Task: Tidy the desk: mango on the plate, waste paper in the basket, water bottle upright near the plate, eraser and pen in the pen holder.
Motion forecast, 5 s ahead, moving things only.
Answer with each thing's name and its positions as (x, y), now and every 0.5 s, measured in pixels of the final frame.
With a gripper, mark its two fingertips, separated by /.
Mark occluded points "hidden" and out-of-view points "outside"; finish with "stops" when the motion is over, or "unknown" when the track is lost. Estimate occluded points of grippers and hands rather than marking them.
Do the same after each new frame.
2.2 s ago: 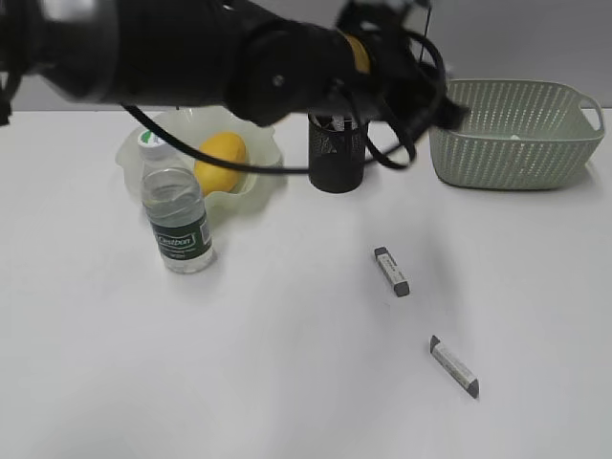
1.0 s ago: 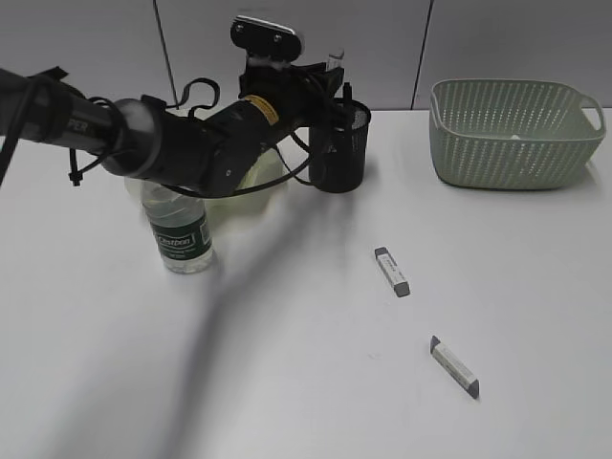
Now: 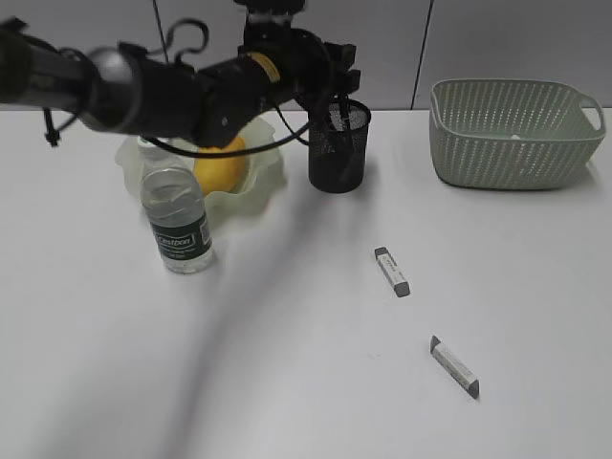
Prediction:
grey and white eraser: (455, 366) (455, 366) (455, 366) (455, 366) (455, 366) (455, 366) (455, 366) (454, 365) (453, 363) (424, 301) (376, 199)
robot's left gripper: (321, 49)/(350, 55) (195, 115)/(217, 127) outside outside stops
robot's right gripper: outside outside outside outside outside outside (450, 289)/(481, 275) (435, 344)/(461, 329) (430, 348)/(455, 335) (415, 309)/(428, 304) (344, 11)/(358, 7)

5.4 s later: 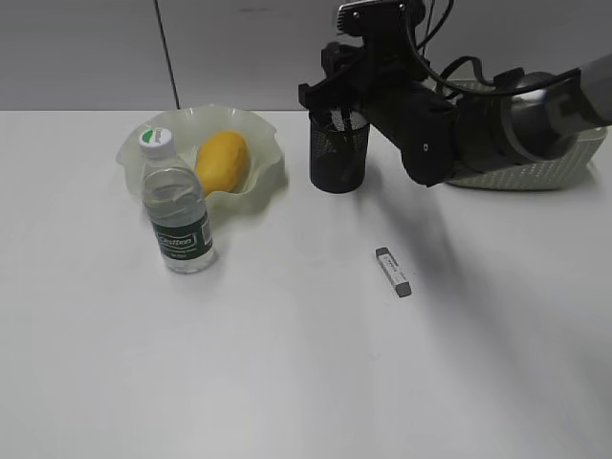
grey and white eraser: (392, 272) (392, 272) (392, 272) (392, 272) (392, 272) (392, 272) (392, 272) (392, 272) (391, 266) (385, 234) (368, 64)
robot's left gripper: outside outside outside outside outside outside (229, 147)/(251, 161) (364, 233)/(417, 239) (369, 251)/(407, 250) (380, 238)/(391, 238) (376, 9)/(387, 9)
robot's right gripper: (329, 60)/(342, 58) (323, 50)/(367, 38) (597, 203)/outside outside stops

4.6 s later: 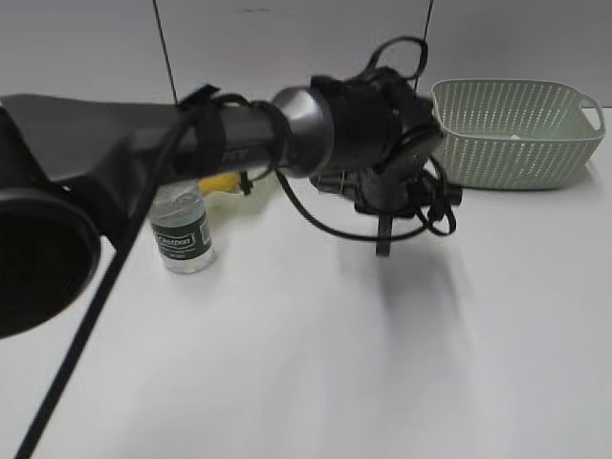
grey and white eraser: (384, 230) (365, 51) (339, 96) hidden hidden hidden hidden hidden hidden hidden hidden
robot's left gripper: (380, 217)/(392, 218) (369, 13)/(380, 13) (345, 59)/(355, 61) (323, 41)/(355, 43) (263, 31)/(287, 40) outside outside stops

